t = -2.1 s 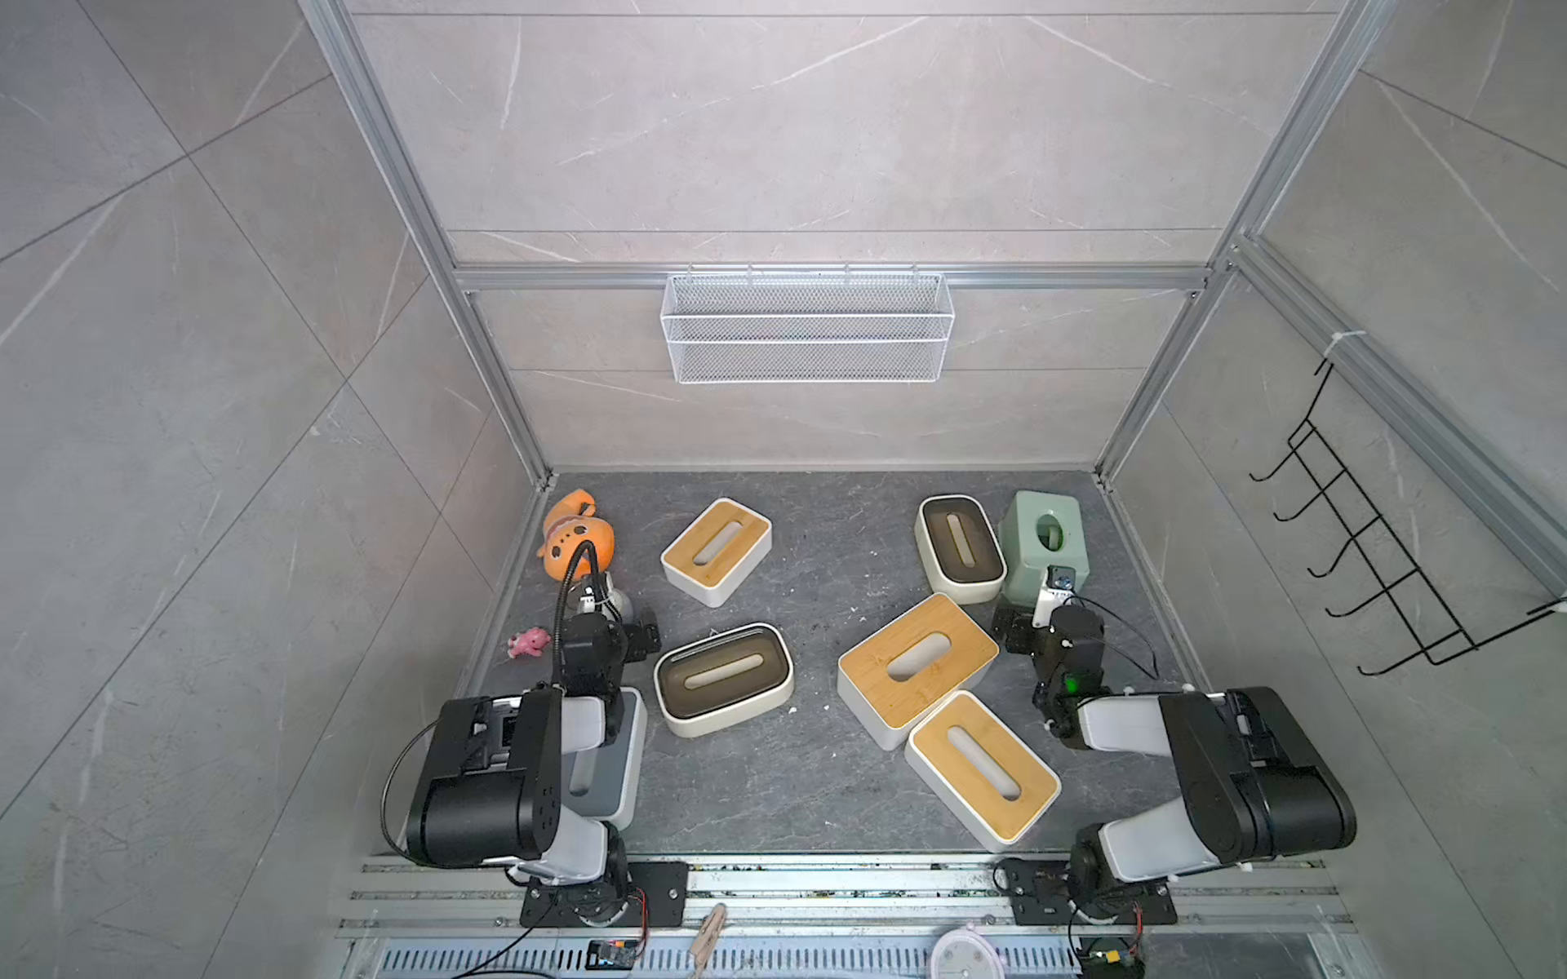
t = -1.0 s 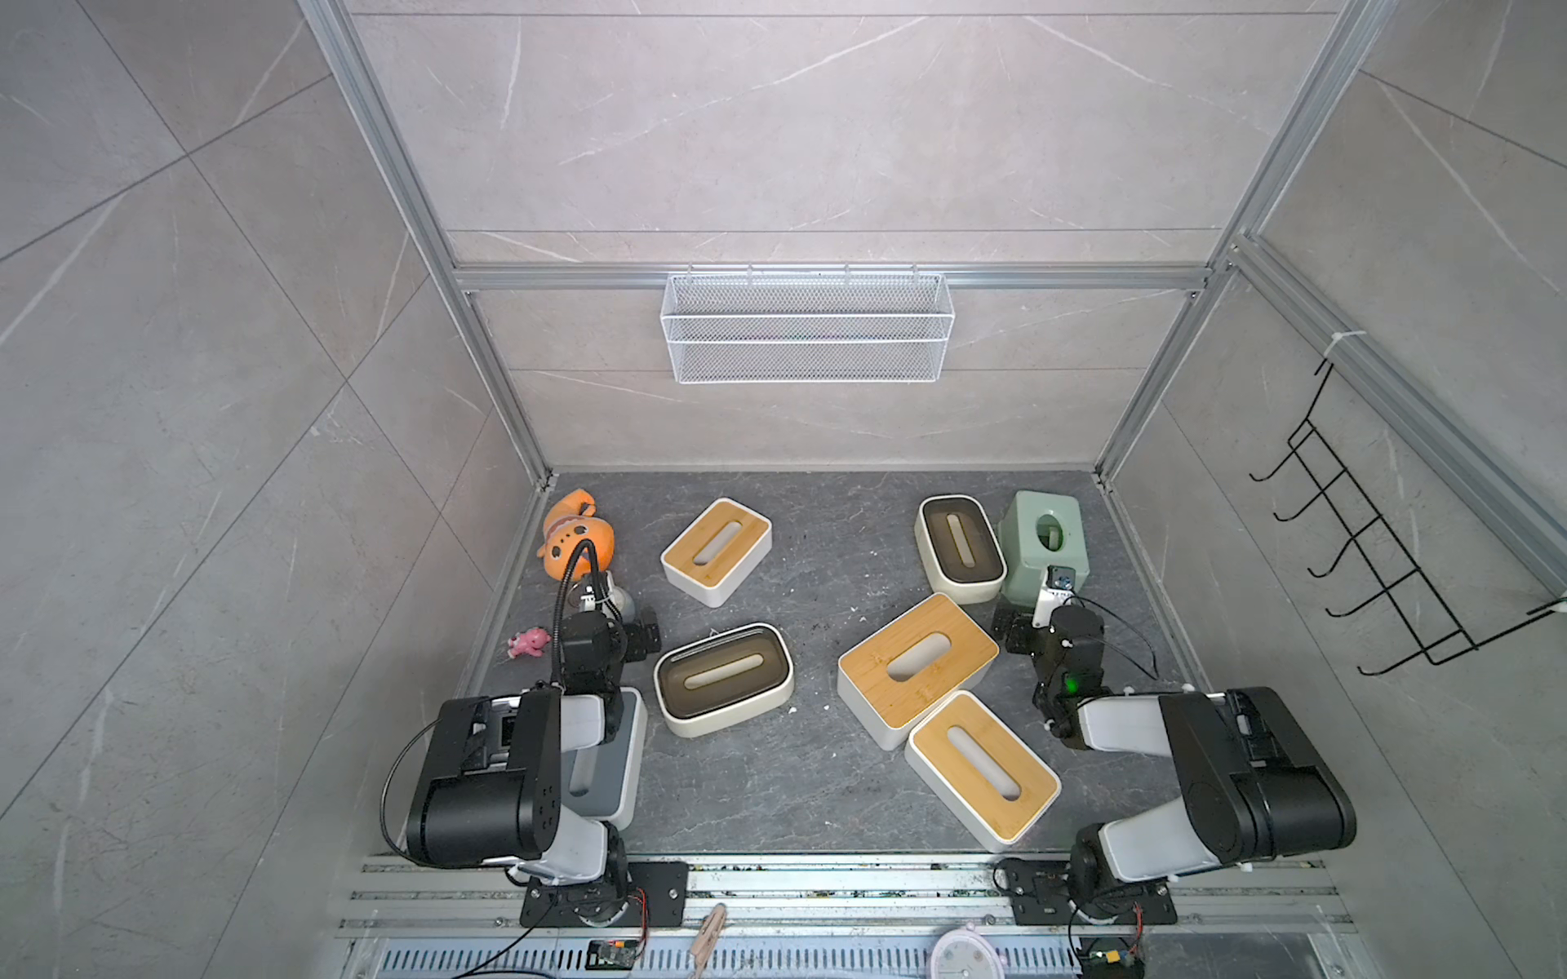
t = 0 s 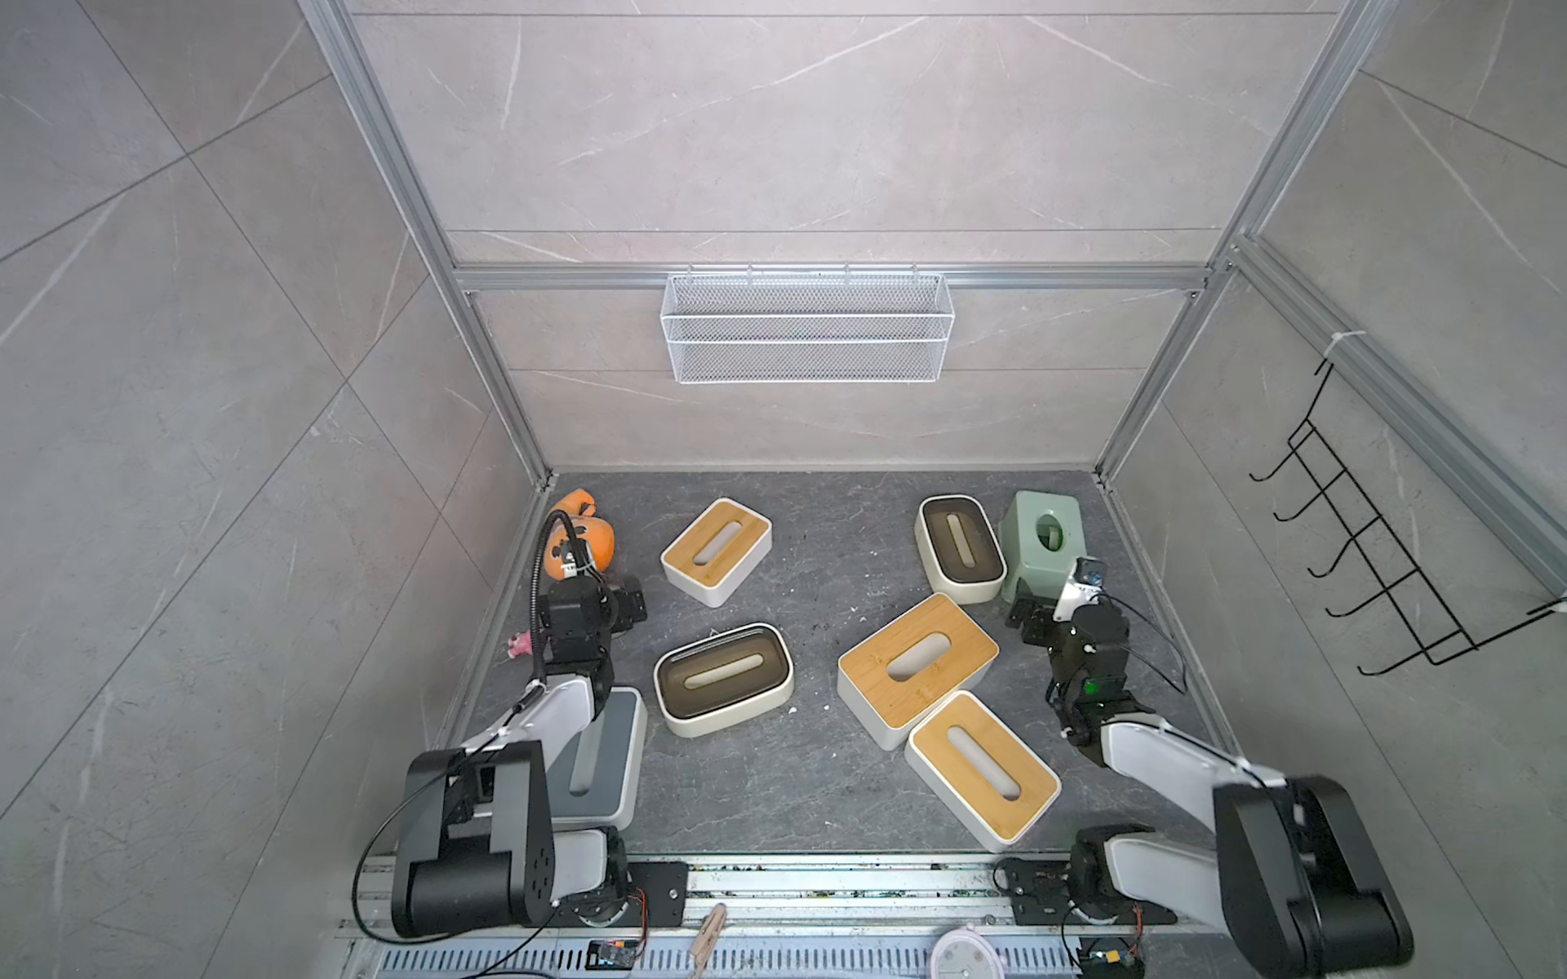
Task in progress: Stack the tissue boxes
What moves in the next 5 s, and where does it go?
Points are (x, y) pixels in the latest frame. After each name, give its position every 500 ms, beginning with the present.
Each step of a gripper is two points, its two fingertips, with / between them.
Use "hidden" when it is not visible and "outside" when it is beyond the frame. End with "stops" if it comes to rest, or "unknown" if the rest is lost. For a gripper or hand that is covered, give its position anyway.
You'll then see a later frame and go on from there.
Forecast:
large white tissue box with wooden lid: (916, 668) (916, 668) (916, 668) (916, 668) (916, 668) (918, 666) (909, 660) (879, 646) (857, 630) (845, 613) (840, 607)
robot's left gripper: (564, 593)/(627, 579) (528, 604)/(580, 555) (623, 637)/(665, 594) (761, 692)/(817, 676) (825, 701)/(882, 683) (847, 702)/(902, 678) (849, 697)/(903, 670) (815, 672)/(865, 640) (790, 654)/(838, 619) (777, 620)/(822, 583) (776, 611)/(822, 576)
robot's right gripper: (1021, 581)/(1085, 593) (1093, 535)/(1148, 580) (1020, 560)/(1065, 587) (969, 639)/(1003, 664) (965, 636)/(1003, 663) (957, 624)/(992, 651) (949, 625)/(984, 649) (912, 627)/(950, 646) (887, 624)/(925, 641) (870, 621)/(908, 639) (869, 616)/(906, 637)

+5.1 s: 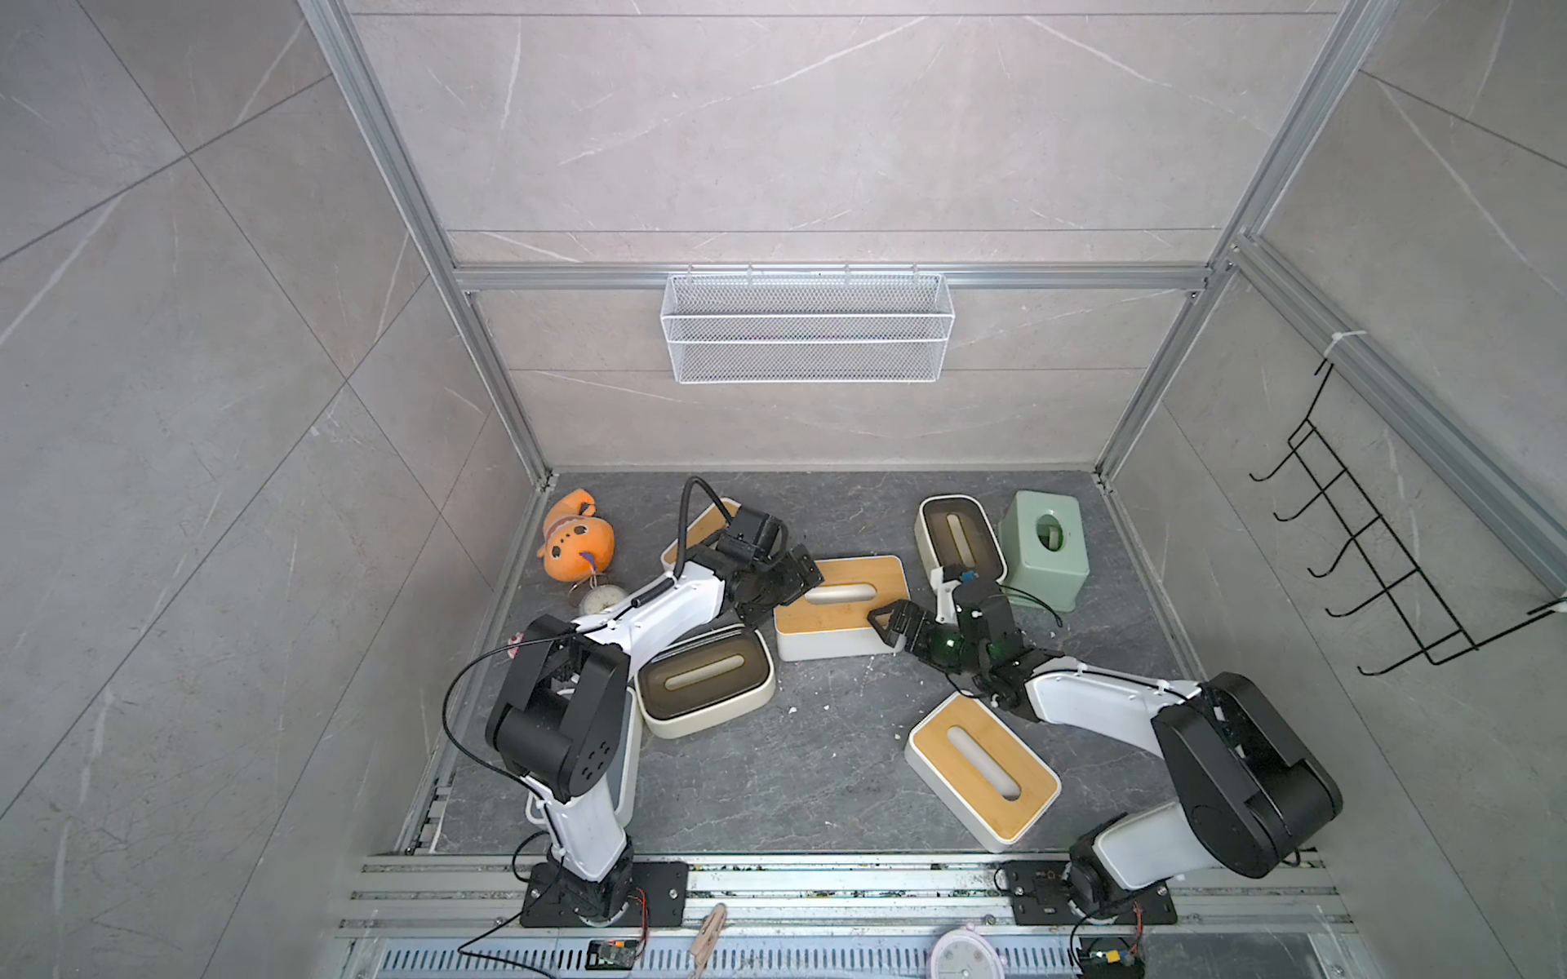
green tissue box: (1043, 548) (1043, 548) (1043, 548) (1043, 548) (1043, 548) (1043, 548) (1043, 549) (1041, 553) (1043, 545) (1058, 507) (982, 512)
robot's left gripper: (776, 612)/(822, 578) (758, 597)/(812, 569) (726, 607)/(785, 592) (715, 641)/(771, 641) (736, 642)/(789, 649) (741, 644)/(794, 653) (743, 645)/(795, 655) (745, 647)/(797, 658) (744, 648)/(797, 661) stops
robot's right gripper: (869, 616)/(907, 637) (885, 595)/(929, 617) (963, 548)/(1016, 578) (996, 514)/(1048, 541) (1007, 514)/(1055, 534) (1003, 514)/(1044, 529) (1009, 521)/(1039, 531) (1013, 523)/(1035, 530) (1026, 516)/(1046, 522) (1040, 472)/(1062, 479) (971, 498)/(993, 497)

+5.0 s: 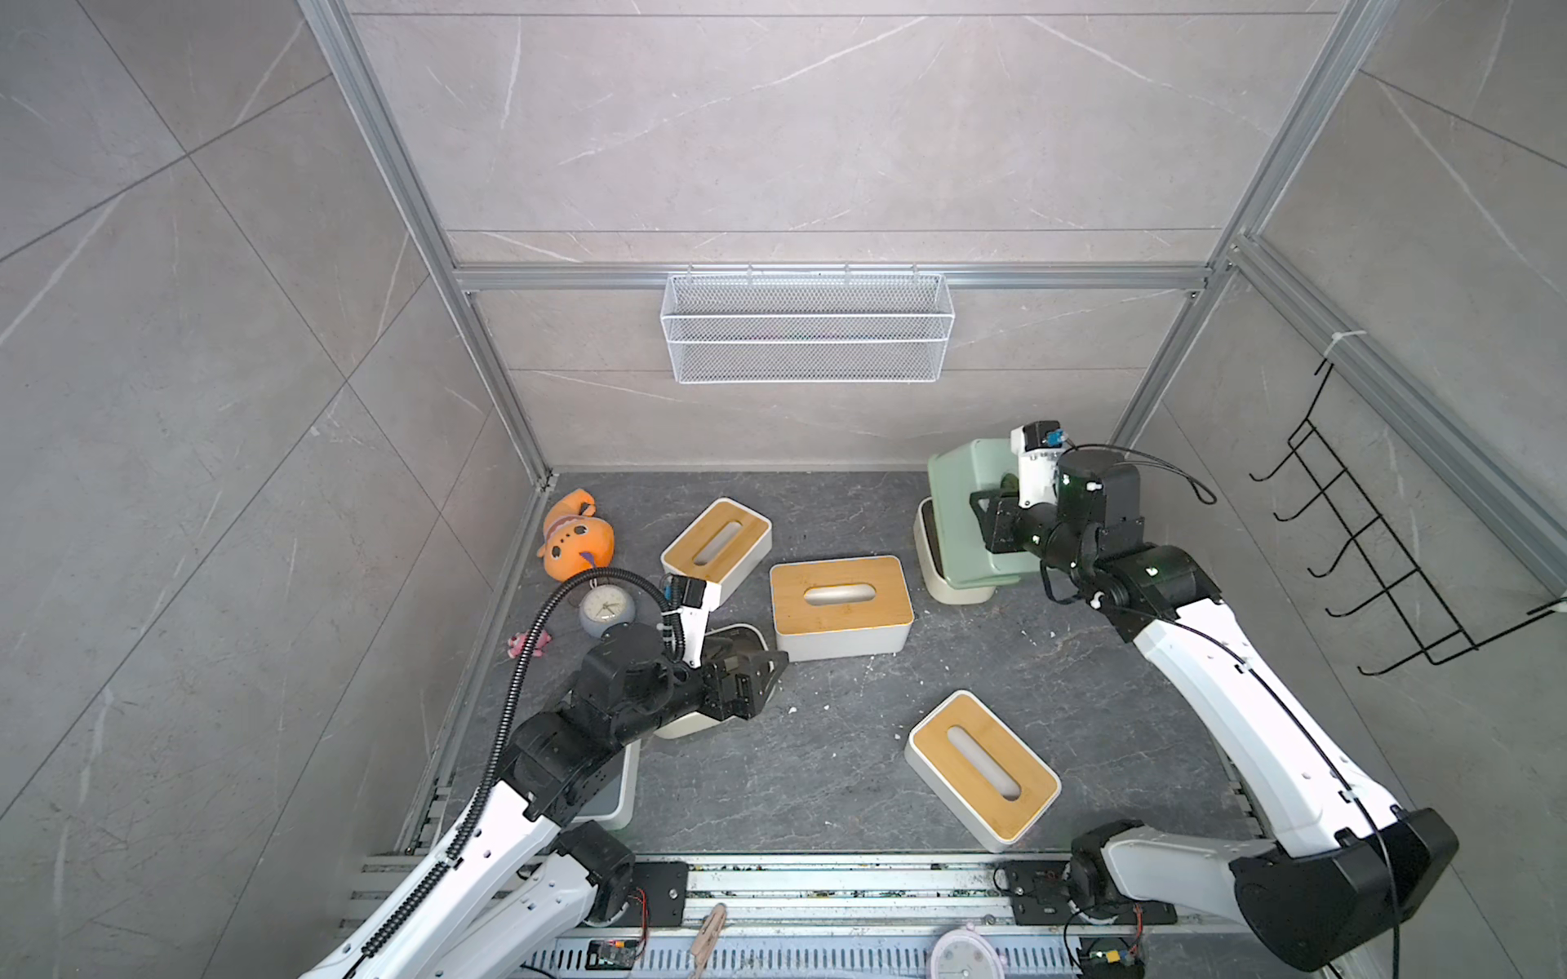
green tissue box: (982, 512) (916, 537) (850, 563) (847, 573) (844, 583) (842, 586) (840, 585) stops
robot's right gripper: (971, 498)/(993, 497) (873, 559)/(889, 543) (850, 589)/(857, 567) (844, 600)/(846, 577) (843, 611)/(843, 589) (838, 610)/(837, 586) (835, 614)/(834, 582) (836, 597)/(836, 566) (841, 599)/(844, 556) (845, 596)/(875, 533) (878, 574)/(936, 540)

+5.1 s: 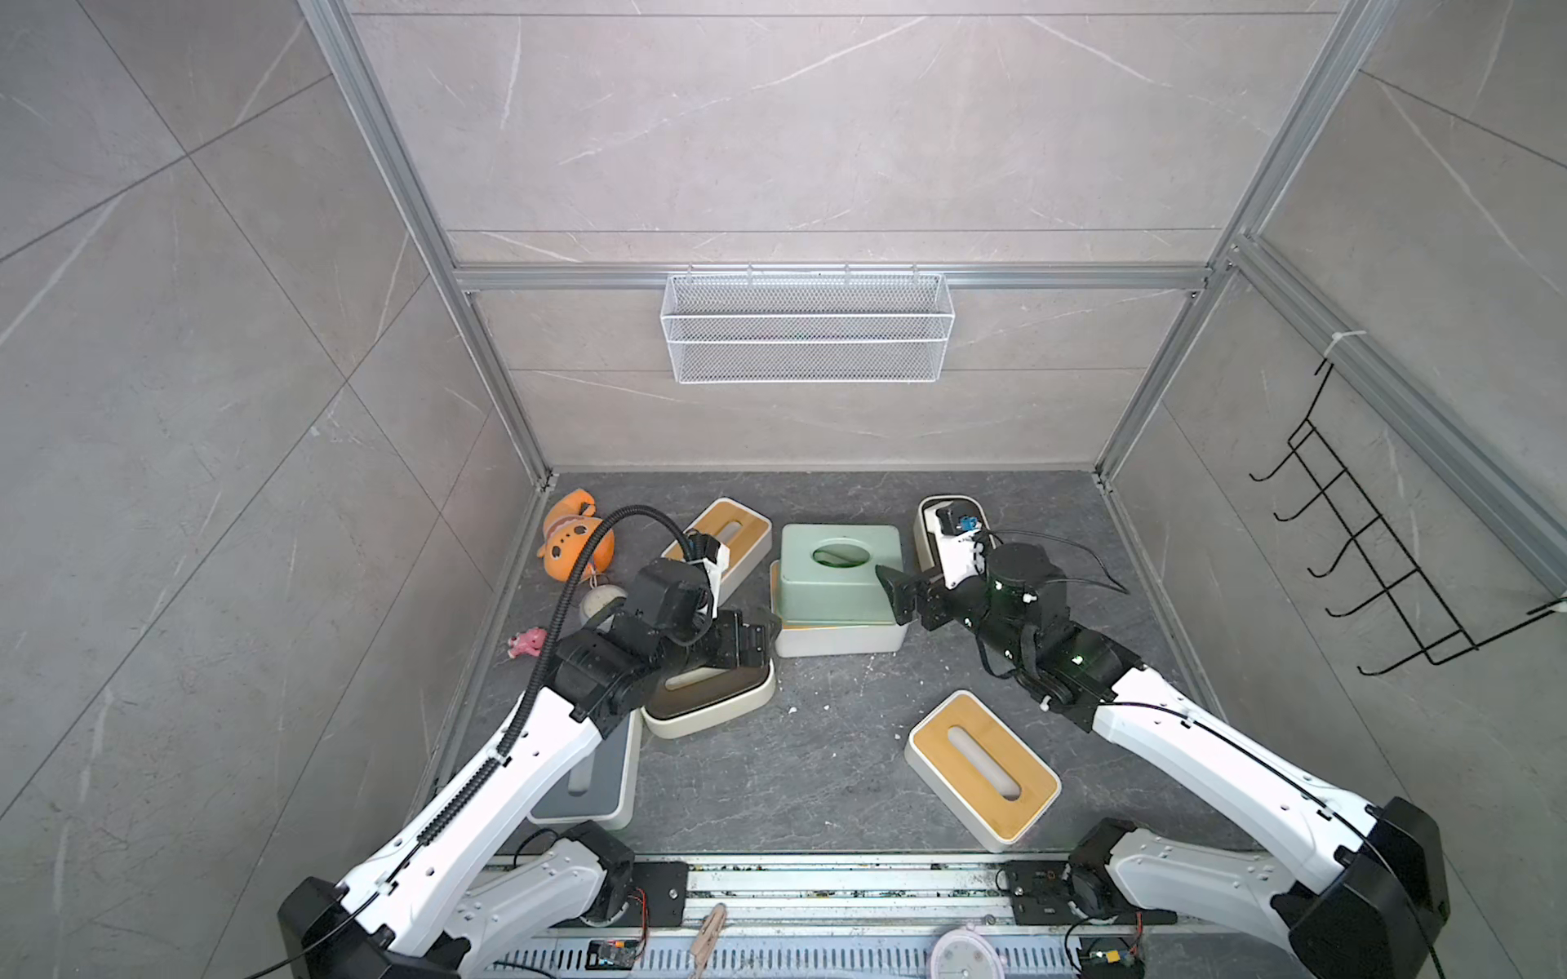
robot's left gripper: (716, 623)/(779, 625) (743, 592)/(801, 586) (761, 567)/(817, 557) (780, 573)/(832, 563) (782, 582)/(832, 572) (781, 583)/(831, 572) (760, 569)/(814, 561) (732, 610)/(760, 606) (741, 625)/(746, 623) (751, 611)/(753, 610) (759, 613)/(761, 612)
robot's right gripper: (878, 568)/(937, 541) (917, 541)/(952, 557) (897, 547)/(917, 564) (880, 557)/(901, 574) (878, 557)/(900, 574) (876, 562)/(901, 579) (886, 555)/(913, 569) (908, 554)/(935, 569) (919, 599)/(933, 610) (918, 617)/(926, 624) (914, 622)/(923, 629)

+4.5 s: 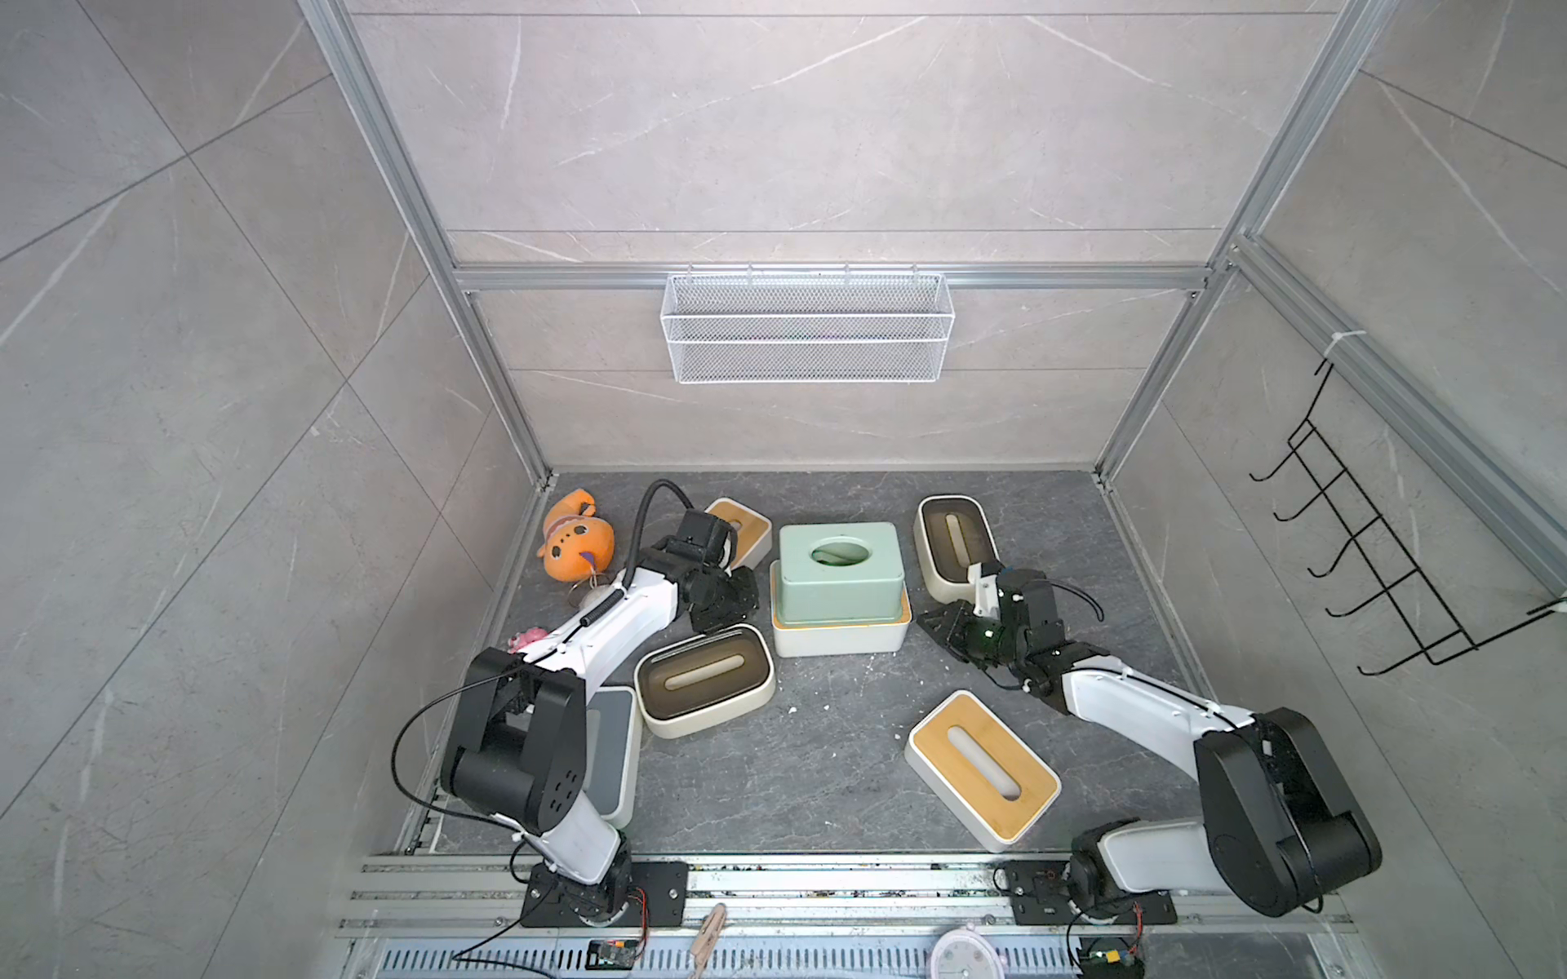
robot's left gripper: (751, 612)/(754, 611) (759, 613)/(761, 612) (768, 606)/(770, 605) (774, 596)/(776, 595) (778, 584)/(780, 583) (759, 564)/(761, 563) (681, 567)/(738, 555) (682, 561)/(735, 567) (691, 551)/(733, 560) (700, 553)/(738, 563) (707, 551)/(742, 560)
robot's right gripper: (918, 618)/(926, 625) (914, 622)/(922, 628) (910, 618)/(918, 625) (910, 601)/(919, 608) (912, 583)/(921, 590) (927, 559)/(939, 568) (952, 539)/(990, 564) (973, 551)/(1014, 571) (984, 577)/(1016, 583) (984, 637)/(1010, 636) (978, 644)/(1005, 647)

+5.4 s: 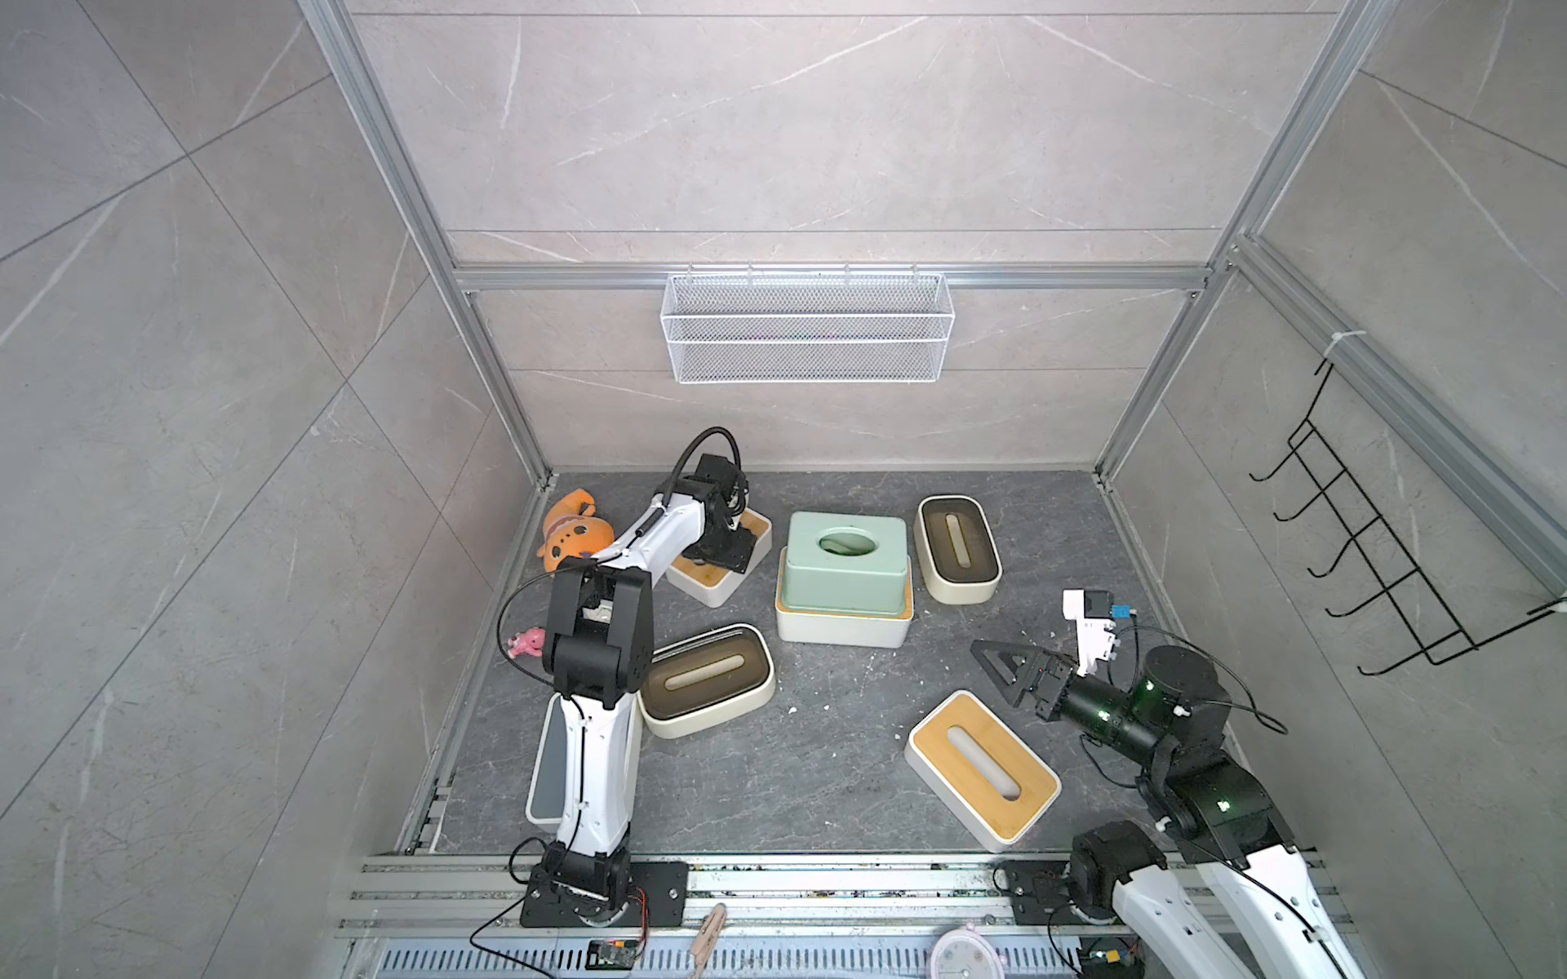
small white tissue box with wooden lid: (717, 553) (714, 555) (711, 557) (704, 546) (689, 520) (726, 510) (799, 508) (832, 510) (839, 516) (847, 521) (850, 524)
robot's left gripper: (709, 554)/(745, 564) (713, 564)/(743, 572) (715, 565)/(741, 571) (710, 557)/(737, 561) (688, 526)/(718, 528) (718, 517)/(749, 526) (785, 532)/(806, 560) (830, 535)/(839, 567) stops

